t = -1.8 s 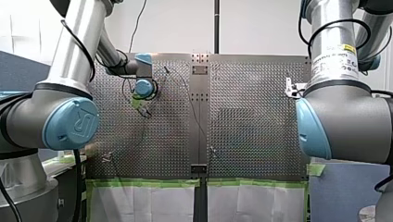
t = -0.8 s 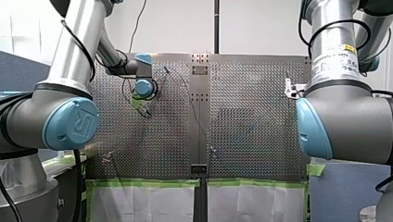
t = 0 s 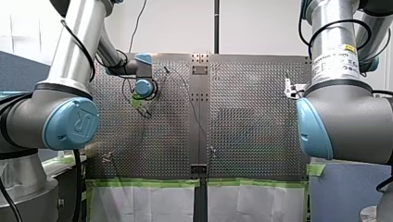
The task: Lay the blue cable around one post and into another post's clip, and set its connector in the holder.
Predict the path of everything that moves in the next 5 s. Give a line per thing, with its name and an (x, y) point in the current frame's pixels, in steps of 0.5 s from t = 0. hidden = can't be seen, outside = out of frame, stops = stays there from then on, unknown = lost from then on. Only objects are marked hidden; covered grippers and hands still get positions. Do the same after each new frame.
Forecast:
robot's left gripper: (154, 88) (154, 88) (154, 88) (154, 89) (154, 87) (157, 85) (154, 83) (152, 80) (150, 80) (151, 78) (153, 82)

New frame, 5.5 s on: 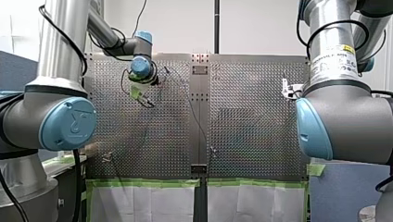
blue cable: (165, 75) (165, 74) (165, 70) (165, 68) stops
robot's left gripper: (155, 82) (150, 73) (152, 64) (150, 60) (157, 59) (162, 58) stops

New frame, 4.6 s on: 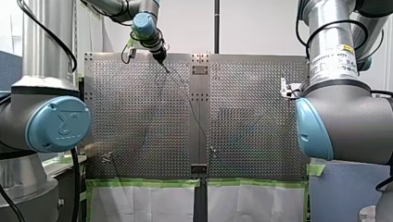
robot's left gripper: (163, 58) (162, 58) (161, 60) (161, 60) (160, 60) (159, 60) (158, 60) (158, 60) (158, 60) (159, 60) (161, 68)

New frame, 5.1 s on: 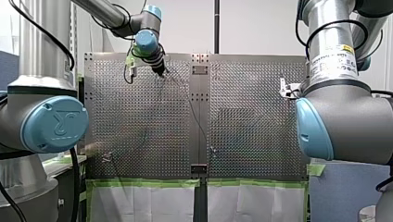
robot's left gripper: (162, 70) (162, 79) (168, 89) (166, 111) (160, 126) (155, 134) (157, 134) (159, 127) (161, 120) (162, 113) (162, 109)

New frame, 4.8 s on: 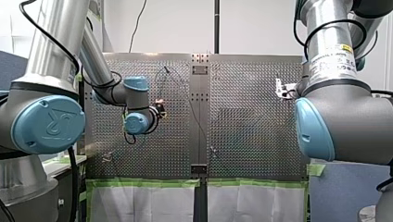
robot's left gripper: (162, 110) (162, 109) (161, 110) (160, 110) (160, 110) (159, 110) (159, 110) (158, 110) (158, 111) (154, 121) (151, 129)
robot's right gripper: (284, 94) (283, 94) (281, 96) (281, 100) (281, 101) (281, 99) (280, 97) (281, 97) (270, 91) (256, 98) (239, 108)

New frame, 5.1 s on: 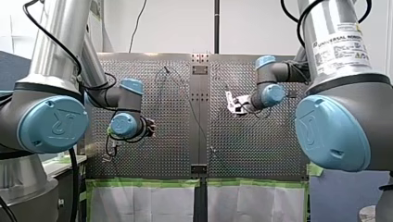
robot's left gripper: (151, 129) (150, 130) (149, 131) (150, 131) (149, 132) (149, 132) (145, 135) (147, 136) stops
robot's right gripper: (237, 109) (224, 115) (229, 124) (224, 131) (220, 133) (211, 134) (217, 135) (215, 141) stops

